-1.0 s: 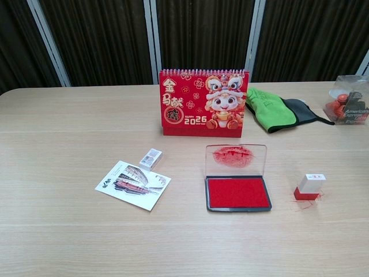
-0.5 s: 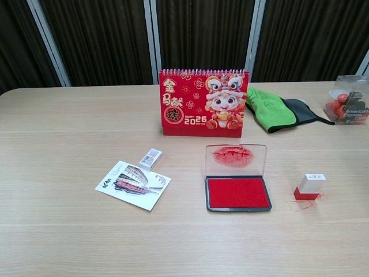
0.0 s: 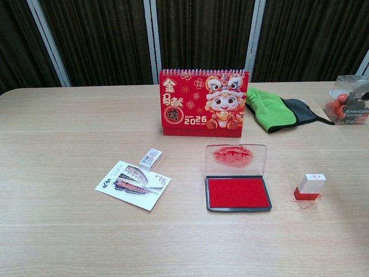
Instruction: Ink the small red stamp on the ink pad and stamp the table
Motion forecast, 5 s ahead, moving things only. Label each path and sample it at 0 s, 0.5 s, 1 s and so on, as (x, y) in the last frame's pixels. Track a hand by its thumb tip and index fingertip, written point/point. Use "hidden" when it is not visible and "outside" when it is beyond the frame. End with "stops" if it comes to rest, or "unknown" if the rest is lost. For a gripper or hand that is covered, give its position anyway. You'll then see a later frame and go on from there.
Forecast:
small red and white stamp: (309, 187) (309, 187) (309, 187) (309, 187) (307, 184) (299, 176) (266, 169) (247, 176) (247, 182) (250, 186) (253, 173)
robot hand: outside (344, 187)/(322, 149) (325, 188)/(312, 166) (317, 187)/(309, 172) (310, 183)/(306, 171) (303, 175)/(300, 163) (271, 169)/(266, 157) (250, 175)/(245, 163) (249, 182)/(245, 171) (252, 186)/(248, 175) (256, 174)/(252, 162)

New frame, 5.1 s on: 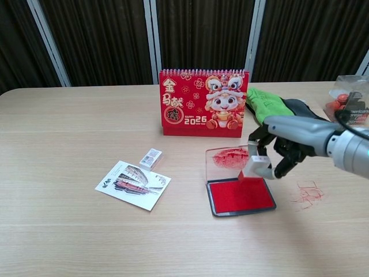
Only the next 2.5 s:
small red and white stamp: (254, 170) (313, 159) (327, 174) (324, 182) (323, 184) (323, 185)
robot hand: (257, 171)/(253, 159) (317, 159)/(313, 148) (330, 174)/(326, 163) (327, 182)/(323, 171) (327, 185)/(322, 173) (329, 189)/(321, 174)

